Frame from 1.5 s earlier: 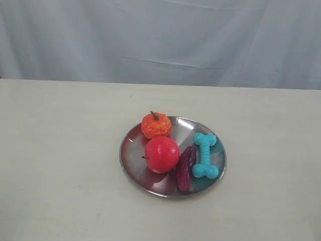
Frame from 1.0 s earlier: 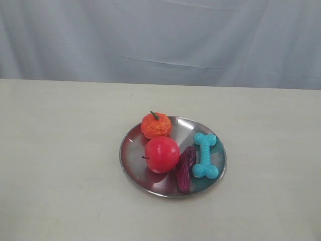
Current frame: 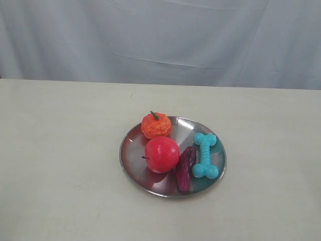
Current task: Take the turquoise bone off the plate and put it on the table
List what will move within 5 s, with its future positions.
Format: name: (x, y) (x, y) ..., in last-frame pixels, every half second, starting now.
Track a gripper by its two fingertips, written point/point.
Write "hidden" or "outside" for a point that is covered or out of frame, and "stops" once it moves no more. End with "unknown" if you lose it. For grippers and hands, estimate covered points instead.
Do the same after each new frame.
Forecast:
turquoise toy bone: (205, 156) (205, 156) (205, 156) (205, 156) (205, 156) (205, 156) (205, 156) (205, 156) (205, 156) (208, 149) (231, 108)
orange toy fruit: (156, 126) (156, 126) (156, 126) (156, 126) (156, 126) (156, 126) (156, 126) (156, 126) (156, 126) (154, 128) (150, 133)
robot's right gripper: outside outside outside (260, 50)/(260, 50) (206, 123)/(225, 121) (193, 141)/(210, 137) (195, 142)/(213, 139) (196, 152)/(213, 149) (197, 151)/(213, 148) (199, 157)/(211, 154) (212, 108)/(225, 105)

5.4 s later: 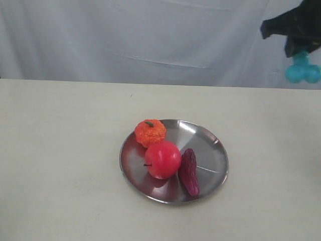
turquoise toy bone: (300, 56) (285, 119) (261, 162) (247, 163) stops
robot's right gripper: (287, 54)/(305, 52) (278, 116)/(294, 116) (252, 161)/(265, 162) (237, 160)/(258, 160) (258, 102)/(261, 101) outside outside outside outside outside outside

